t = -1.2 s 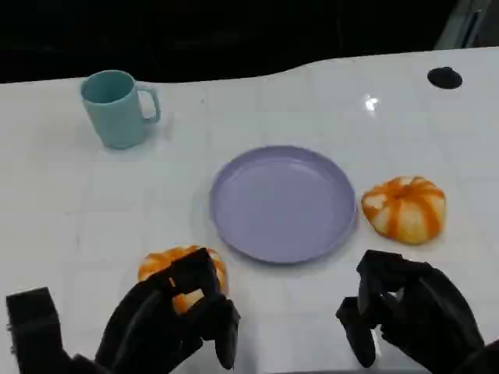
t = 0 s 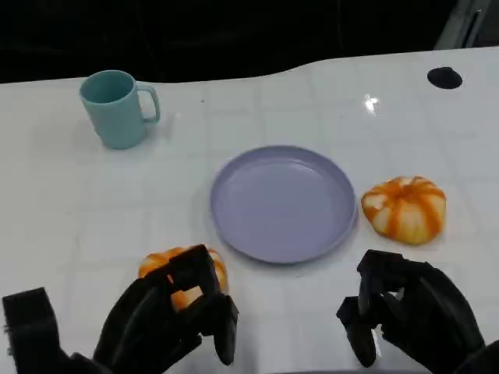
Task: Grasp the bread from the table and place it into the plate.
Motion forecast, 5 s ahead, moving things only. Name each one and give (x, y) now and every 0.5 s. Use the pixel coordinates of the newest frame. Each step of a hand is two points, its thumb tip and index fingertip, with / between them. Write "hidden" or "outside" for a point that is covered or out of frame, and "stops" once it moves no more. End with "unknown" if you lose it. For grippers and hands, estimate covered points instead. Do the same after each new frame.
orange-striped bread roll: (182, 287) (182, 287) (182, 287) (182, 287) (183, 286) (182, 282) (179, 277) (180, 259) (186, 221) (192, 182) (257, 174)
left robot hand: (227, 362)/(213, 295) (218, 305)/(217, 261) (188, 316)/(213, 228) (177, 338)/(207, 246) (182, 333)/(206, 248) (182, 325)/(199, 253) (177, 315)/(192, 253) (174, 294)/(189, 240) (173, 259)/(192, 209) (172, 224)/(196, 178) (232, 213)/(260, 167)

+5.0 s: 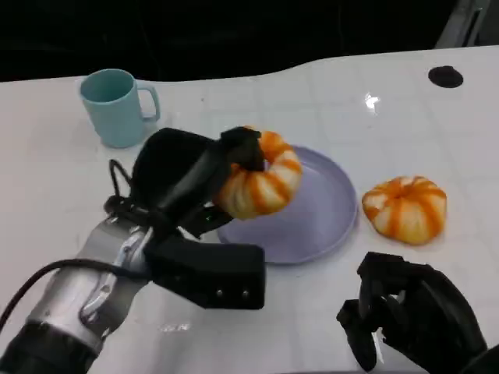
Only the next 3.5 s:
orange-striped bread roll: (257, 174) (278, 189) (291, 222) stops
left robot hand: (232, 213)/(260, 167) (253, 220)/(279, 175) (261, 228)/(286, 175) (255, 225)/(287, 163) (263, 226)/(285, 168) (233, 297)/(235, 251) (228, 355)/(220, 293) (227, 369)/(216, 301)

